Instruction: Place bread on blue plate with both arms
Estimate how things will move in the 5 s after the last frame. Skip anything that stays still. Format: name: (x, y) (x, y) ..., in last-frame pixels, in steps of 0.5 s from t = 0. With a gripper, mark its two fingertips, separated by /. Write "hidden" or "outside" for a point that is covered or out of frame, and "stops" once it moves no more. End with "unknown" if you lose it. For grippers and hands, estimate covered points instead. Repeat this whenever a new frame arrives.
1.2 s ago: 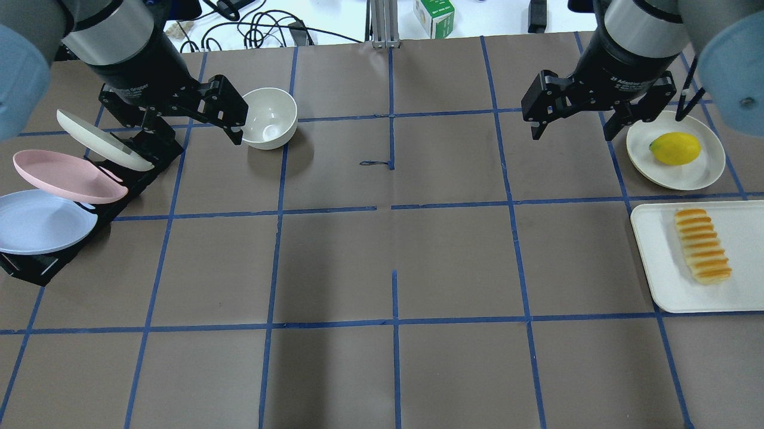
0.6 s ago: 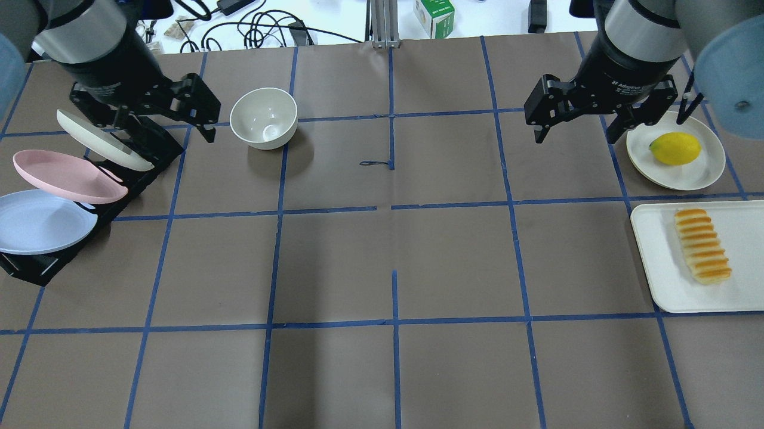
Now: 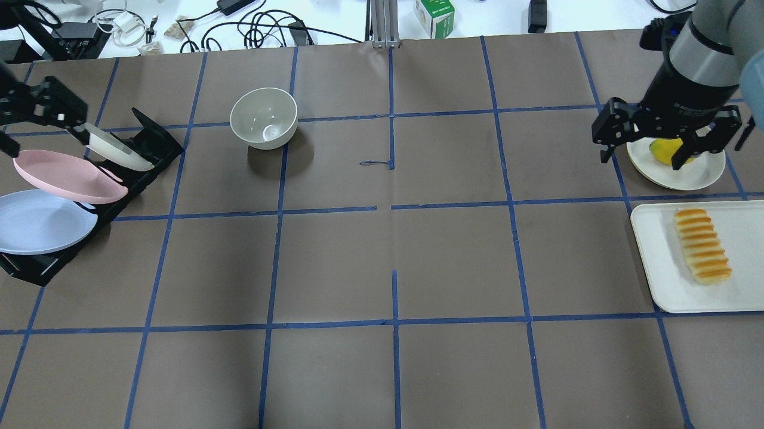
blue plate: (41, 222) (41, 222) (41, 222) (41, 222) (37, 222) (30, 222) (22, 228) (22, 251) (93, 234) (207, 196) (299, 181)
ridged golden bread: (703, 245) (703, 245) (703, 245) (703, 245) (703, 245) (706, 241) (716, 221) (722, 175) (677, 138) (617, 135) (577, 141)
robot's left gripper: (22, 152)/(87, 140) outside outside outside outside outside outside outside (29, 255)/(29, 255) (162, 207)/(162, 207) (281, 178)/(281, 178)
robot's right gripper: (604, 158)/(669, 164) (673, 168)/(733, 170) (698, 199)/(751, 202) (683, 228)/(731, 232) (678, 244)/(726, 247) (680, 247)/(721, 249) (711, 228)/(722, 228) (714, 177)/(725, 176) (668, 140)/(675, 140) (606, 135)/(613, 135) (577, 137)/(584, 137)

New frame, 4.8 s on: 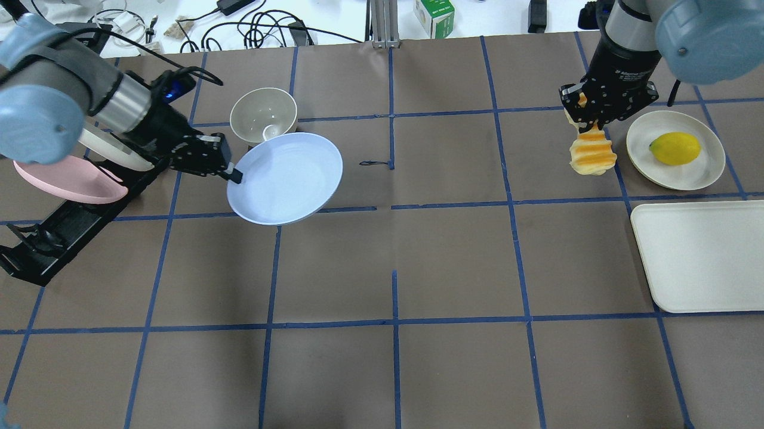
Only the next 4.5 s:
blue plate: (285, 178) (321, 187) (356, 197) (392, 207) stops
ridged golden bread: (590, 138) (555, 145) (519, 152) (484, 158) (429, 185) (399, 207) (390, 214) stops
robot's left gripper: (241, 180)/(241, 180) (324, 191)/(324, 191) (347, 201)/(347, 201) (328, 185)/(347, 182) (264, 156)/(304, 145) (192, 134)/(248, 123) (167, 139)/(231, 134) (177, 153)/(242, 153) (175, 140)/(240, 140) (181, 128)/(244, 130)
robot's right gripper: (582, 137)/(589, 136) (566, 138)/(573, 138) (530, 145)/(537, 145) (482, 155)/(488, 155) (425, 178)/(431, 178) (393, 204)/(398, 204) (391, 218)/(396, 218) (377, 218)/(405, 217) (374, 206)/(418, 205) (426, 170)/(476, 170)

